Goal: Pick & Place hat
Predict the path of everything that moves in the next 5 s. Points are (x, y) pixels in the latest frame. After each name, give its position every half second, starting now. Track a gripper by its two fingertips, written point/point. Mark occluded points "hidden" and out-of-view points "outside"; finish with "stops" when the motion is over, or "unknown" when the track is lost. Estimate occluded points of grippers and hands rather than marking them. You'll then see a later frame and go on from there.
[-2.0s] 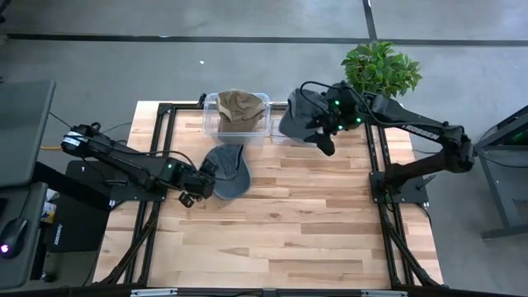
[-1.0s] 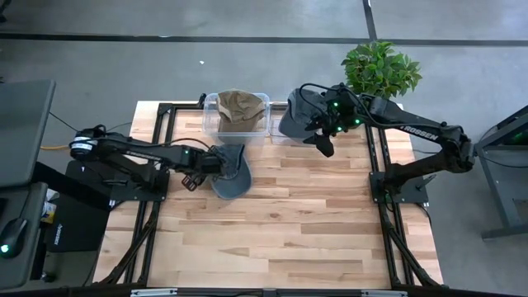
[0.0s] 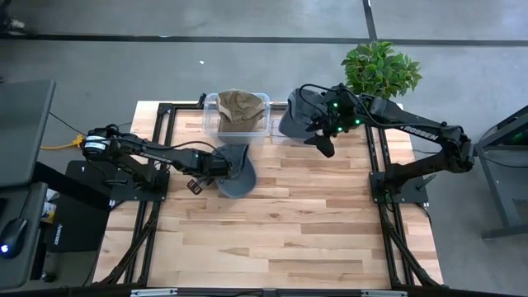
blue-gray baseball cap: (233, 170) (236, 171) (248, 178) (256, 178) (258, 176) (267, 165) (272, 158) (274, 158) (276, 157) (279, 155) (280, 155)
robot's left gripper: (215, 174)/(217, 172) (219, 175)/(219, 175) (232, 171)/(232, 171) (239, 166)/(239, 166) (243, 163)/(243, 163) (255, 152)/(255, 152) (257, 147)/(257, 147) (258, 146)/(258, 146) (261, 145)/(261, 145) stops
robot's right gripper: (304, 142)/(305, 131) (304, 142)/(305, 131) (303, 144)/(305, 133) (301, 149)/(302, 137) (299, 154)/(297, 142) (293, 146)/(290, 134) (286, 143)/(283, 132) (285, 135)/(284, 123) (281, 144)/(279, 133) (280, 147)/(277, 138) (279, 142)/(279, 142)

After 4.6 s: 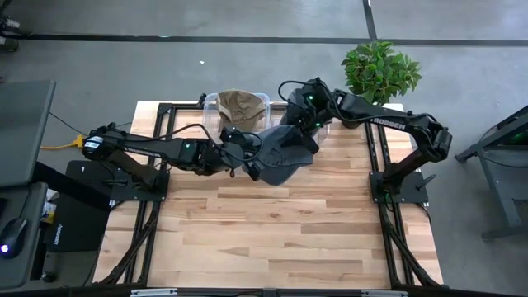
blue-gray baseball cap: (280, 155) (280, 155) (285, 153) (293, 140) (304, 118) (303, 108) (304, 109) (300, 113) (303, 114) stops
robot's left gripper: (262, 143)/(262, 143) (262, 143)/(262, 143) (262, 145)/(265, 149) (251, 133)/(261, 140) (229, 112)/(241, 115) (229, 88)/(240, 91) (227, 80)/(237, 84) (225, 78)/(234, 81) (224, 77)/(234, 80) (222, 83)/(231, 86) (214, 79)/(222, 81)
robot's right gripper: (280, 146)/(277, 138) (279, 142)/(278, 142) (279, 142)/(279, 142) (286, 136)/(286, 136) (300, 113)/(300, 113) (300, 101)/(300, 101) (300, 104)/(300, 104) (293, 108)/(293, 108) (302, 106)/(302, 106) (301, 110)/(302, 110) (300, 113)/(305, 108)

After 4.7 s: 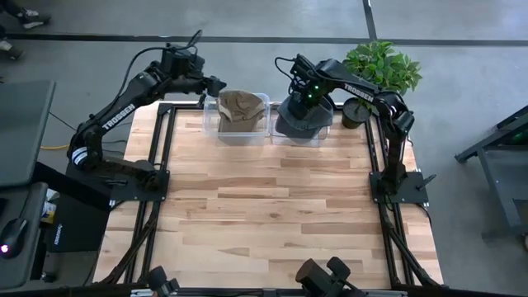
robot's left gripper: (218, 82)/(227, 84) (212, 83)/(221, 85) (212, 84)/(221, 86) (211, 83)/(220, 85) (211, 84)/(220, 86) (210, 86)/(219, 88) (202, 83)/(211, 84) (208, 115)/(214, 115) (217, 157)/(220, 158) (216, 159)/(219, 159) (214, 163)/(217, 161)
robot's right gripper: (302, 110)/(303, 108) (301, 115)/(309, 107) (308, 103)/(318, 94) (300, 106)/(302, 104) (290, 115)/(290, 115) (296, 121)/(296, 121) (298, 116)/(298, 116) (293, 119)/(293, 119) (306, 159)/(306, 159) (326, 158)/(326, 158) (326, 159)/(326, 159)

